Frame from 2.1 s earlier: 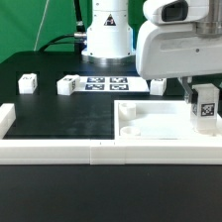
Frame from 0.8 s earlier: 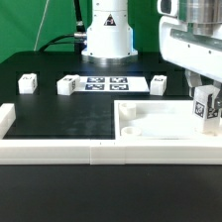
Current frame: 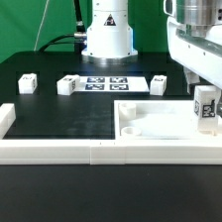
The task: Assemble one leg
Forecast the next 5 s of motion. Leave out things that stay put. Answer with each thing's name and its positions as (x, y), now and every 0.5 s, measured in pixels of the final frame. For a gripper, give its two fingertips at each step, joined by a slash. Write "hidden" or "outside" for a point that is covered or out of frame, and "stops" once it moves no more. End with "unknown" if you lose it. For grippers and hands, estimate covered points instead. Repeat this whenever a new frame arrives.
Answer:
gripper: (197, 96)/(218, 110) (192, 98)/outside (184, 102)/outside (193, 104)/(220, 104) (196, 105)/(216, 105) (198, 103)/(216, 107) (204, 102)/(214, 109) (197, 99)/(219, 113) (188, 101)/outside (185, 103)/outside (191, 105)/(219, 105)

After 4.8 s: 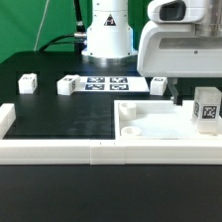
gripper: (183, 105)/outside (195, 104)/(215, 105) (196, 104)/(215, 107) (198, 103)/(209, 109) (202, 102)/(205, 109) (196, 99)/(215, 114) (190, 101)/outside (184, 104)/outside (186, 106)/(220, 107) (194, 106)/(214, 107) (195, 105)/(211, 111)

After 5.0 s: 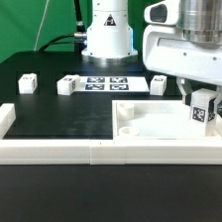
gripper: (195, 105)/(211, 111) (200, 104)/(207, 111) (200, 103)/(208, 114) (193, 101)/(220, 115) (191, 105)/outside (185, 109)/outside (194, 110)/(218, 109) (196, 110)/(215, 110) (196, 108)/(215, 112) (200, 106)/(211, 113) (204, 106)/(208, 114)

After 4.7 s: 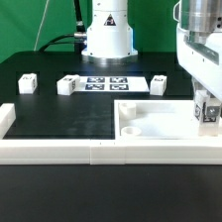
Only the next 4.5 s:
white tagged table leg: (207, 113) (207, 113) (207, 113) (207, 113) (207, 113) (206, 113) (205, 113) (197, 113) (189, 112) (184, 111)
white square tabletop: (167, 124) (167, 124) (167, 124) (167, 124) (167, 124) (167, 124) (166, 123) (160, 122) (155, 121) (151, 120)
gripper: (203, 106)/(210, 113) (203, 104)/(210, 117) (195, 103)/(217, 118) (192, 105)/outside (187, 108)/outside (194, 110)/(220, 110) (196, 110)/(216, 110) (181, 106)/(199, 111) (165, 103)/(192, 114) (162, 102)/(196, 115)

